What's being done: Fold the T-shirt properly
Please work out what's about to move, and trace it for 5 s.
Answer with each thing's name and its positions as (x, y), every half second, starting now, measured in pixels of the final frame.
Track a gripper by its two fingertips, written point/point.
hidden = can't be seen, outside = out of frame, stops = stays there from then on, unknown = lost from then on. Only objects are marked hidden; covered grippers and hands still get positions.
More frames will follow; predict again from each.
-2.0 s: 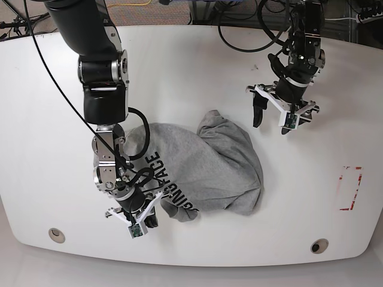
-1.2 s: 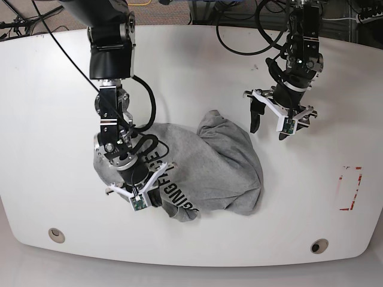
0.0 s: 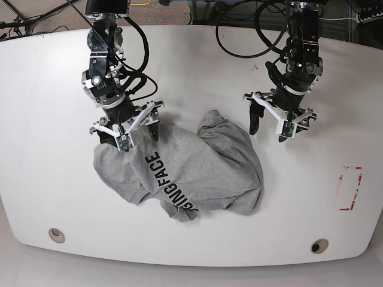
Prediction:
grey printed T-shirt: (185, 167) (185, 167) (185, 167) (185, 167) (186, 169) (188, 171) (190, 173) (191, 173) (191, 173) (189, 169) (188, 167)
robot's left gripper: (279, 144)/(254, 138) (274, 144)/(249, 136) (274, 141)/(250, 135) (276, 142)/(251, 136) (272, 142)/(248, 135) (272, 141)/(248, 134) (273, 141)/(248, 134) (273, 140)/(248, 133) (270, 139)/(246, 131) (264, 140)/(240, 132) (270, 141)/(246, 134)
robot's right gripper: (153, 144)/(128, 152) (141, 134)/(116, 140) (139, 128)/(115, 132) (127, 147)/(105, 150) (131, 151)/(109, 156) (131, 161)/(111, 165) (137, 163)/(117, 167) (132, 159)/(130, 159) (119, 167)/(117, 168) (110, 153)/(108, 154) (114, 139)/(112, 140)

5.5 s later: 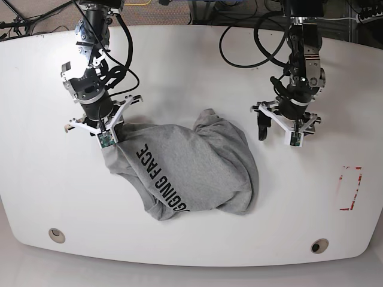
grey printed T-shirt: (188, 165) (188, 165) (188, 164) (187, 166) (186, 168) (186, 168) (186, 169) (187, 169) (189, 170) (200, 171) (214, 182)
robot's left gripper: (286, 146)/(262, 143) (292, 151)/(268, 147) (263, 150)/(239, 143) (258, 162)/(234, 156) (262, 173)/(240, 170) (257, 170)/(234, 166) (248, 166)/(243, 165) (246, 166)/(245, 166) (251, 169)/(249, 169) (275, 177)/(273, 176) (314, 199)/(312, 199)
robot's right gripper: (118, 142)/(116, 143) (117, 139)/(115, 140) (117, 140)/(115, 140) (118, 141)/(116, 141) (119, 140)/(117, 141) (119, 140)/(117, 141) (118, 140)/(116, 140) (118, 141)/(116, 142) (116, 145)/(114, 146) (105, 161)/(102, 161) (100, 189)/(98, 189)

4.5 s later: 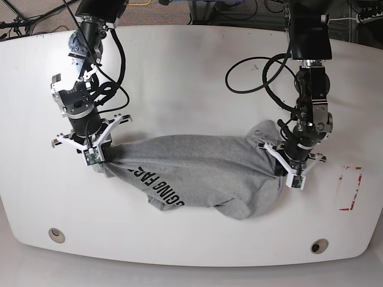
grey printed T-shirt: (201, 171) (215, 182) (223, 189) (220, 202) (234, 226) (245, 254) (240, 233) (235, 213) (230, 187) (211, 153) (211, 135)
robot's left gripper: (277, 178)/(276, 178) (314, 199)/(313, 199) (314, 216)/(312, 215) (332, 241)/(330, 241) (356, 271)/(355, 271) outside outside outside (341, 217)/(339, 217) (325, 147)/(324, 147) (333, 109)/(332, 109)
robot's right gripper: (104, 162)/(102, 163) (100, 191)/(98, 191) (93, 203)/(90, 203) (81, 239)/(78, 239) (79, 269)/(76, 270) outside outside (84, 286)/outside (95, 194)/(93, 195) (100, 133)/(98, 133) (115, 80)/(113, 81)

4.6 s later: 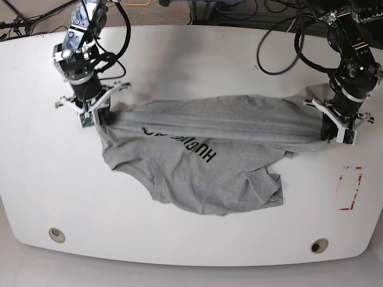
grey printed T-shirt: (207, 146) (212, 133) (218, 122) (225, 125) (233, 114) (235, 111) stops
robot's left gripper: (329, 142)/(327, 142) (335, 101)/(334, 101) (343, 94)/(342, 94) (360, 115)/(343, 114) (365, 102)/(336, 99) (365, 129)/(333, 125) (363, 130)/(340, 129) (377, 132)/(350, 136) (376, 138)/(347, 141) (374, 150)/(344, 151) (381, 164)/(353, 166)
robot's right gripper: (103, 121)/(101, 122) (118, 71)/(116, 71) (116, 75)/(114, 75) (120, 86)/(113, 88) (131, 64)/(108, 68) (116, 91)/(94, 92) (114, 126)/(96, 128) (106, 130)/(89, 132) (127, 152)/(99, 157) (137, 172)/(113, 176) (138, 172)/(116, 175)

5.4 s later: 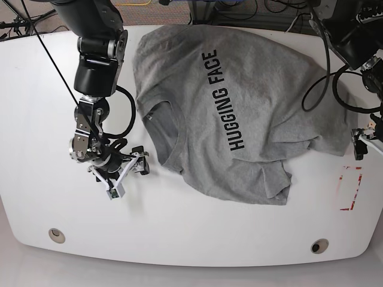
grey printed T-shirt: (235, 111) (235, 111) (235, 111) (235, 111) (235, 111) (235, 111) (235, 111) (235, 111) (229, 109) (217, 108) (210, 109)
robot's left gripper: outside/(359, 163) outside/(366, 149) outside/(359, 133) outside/(362, 145) outside/(361, 144) outside/(356, 145) (370, 145)/(342, 144) (378, 145)/(350, 145) (366, 143)/(340, 145) (347, 135)/(324, 138) (347, 135)/(324, 138)
robot's right gripper: (144, 173)/(122, 176) (153, 171)/(132, 176) (164, 167)/(143, 174) (172, 164)/(152, 171) (171, 157)/(150, 165) (172, 145)/(150, 154) (172, 139)/(151, 149) (164, 142)/(163, 142) (155, 136)/(154, 136) (131, 136)/(130, 136) (122, 140)/(121, 141)

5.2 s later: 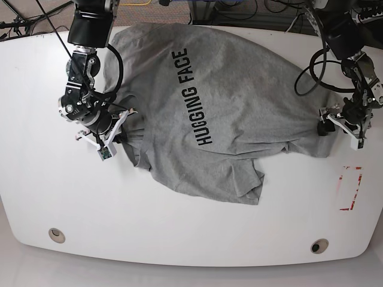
grey printed T-shirt: (209, 110) (209, 110) (202, 112) (199, 111) (204, 123) (209, 139) (202, 157) (200, 183) (210, 224) (212, 265) (209, 278)
robot's left gripper: (345, 135)/(322, 137) (328, 141)/(326, 141) (325, 144)/(323, 144) (323, 149)/(321, 149) (331, 170)/(329, 170) (343, 192)/(341, 192) (345, 198)/(343, 198) (357, 225)/(355, 225) outside/(381, 268) outside outside
robot's right gripper: (123, 142)/(122, 142) (121, 140)/(120, 140) (104, 139)/(102, 139) (101, 130)/(100, 131) (108, 131)/(107, 132) (100, 150)/(99, 150) (81, 173)/(80, 173) (73, 214)/(72, 214) (61, 279)/(59, 279) outside outside

